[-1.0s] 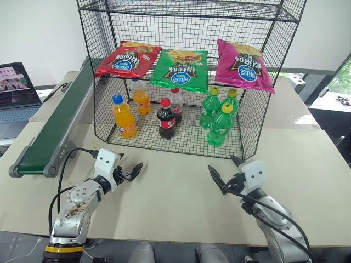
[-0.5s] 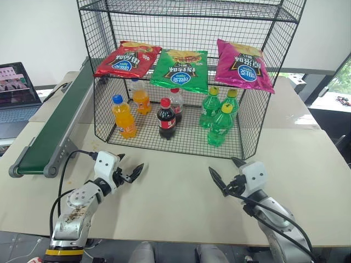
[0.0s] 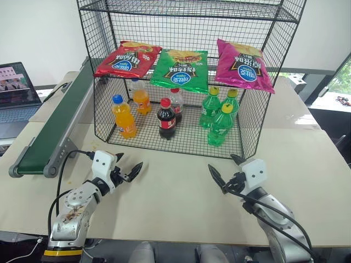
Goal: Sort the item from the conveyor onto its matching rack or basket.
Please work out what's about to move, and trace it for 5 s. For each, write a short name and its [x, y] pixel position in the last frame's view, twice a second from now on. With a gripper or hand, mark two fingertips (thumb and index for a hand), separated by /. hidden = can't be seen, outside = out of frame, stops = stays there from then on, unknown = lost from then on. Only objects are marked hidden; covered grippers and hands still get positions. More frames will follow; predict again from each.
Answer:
red chip bag: [129, 59] [86, 47] [71, 47] [85, 66] [71, 79] [67, 90] [56, 107] [43, 127] [29, 154] [34, 144] [66, 92]
left gripper: [124, 153]/[143, 162] [124, 151]/[144, 160] [124, 150]/[144, 159] [120, 149]/[139, 157] [98, 144]/[117, 147] [1, 153]/[5, 163] [17, 170]/[24, 189] [15, 167]/[22, 186] [9, 170]/[15, 184] [21, 147]/[26, 156] [61, 84]/[65, 93]
right gripper: [208, 164]/[230, 154] [207, 162]/[230, 153] [207, 163]/[230, 153] [205, 162]/[226, 152] [193, 156]/[212, 139] [155, 158]/[159, 125] [153, 167]/[152, 128] [152, 165]/[152, 126] [153, 169]/[151, 128] [154, 164]/[154, 123] [157, 151]/[164, 112]
human hand: outside [29, 21]/[58, 41] [49, 36]/[63, 46] [76, 65]/[82, 72] outside outside outside outside outside outside outside

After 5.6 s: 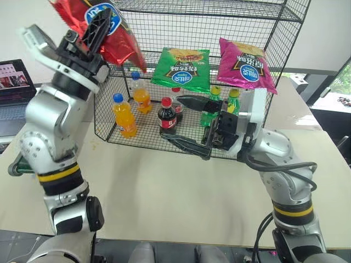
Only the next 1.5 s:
red chip bag: [103, 28] [121, 52] [123, 58] [130, 57]
left gripper: [109, 9]/[112, 18] [115, 44]/[116, 49] [115, 51]/[116, 58] [122, 44]/[124, 57]
right gripper: [161, 135]/[175, 98] [169, 125]/[188, 92] [169, 103]/[193, 75] [169, 103]/[193, 76]

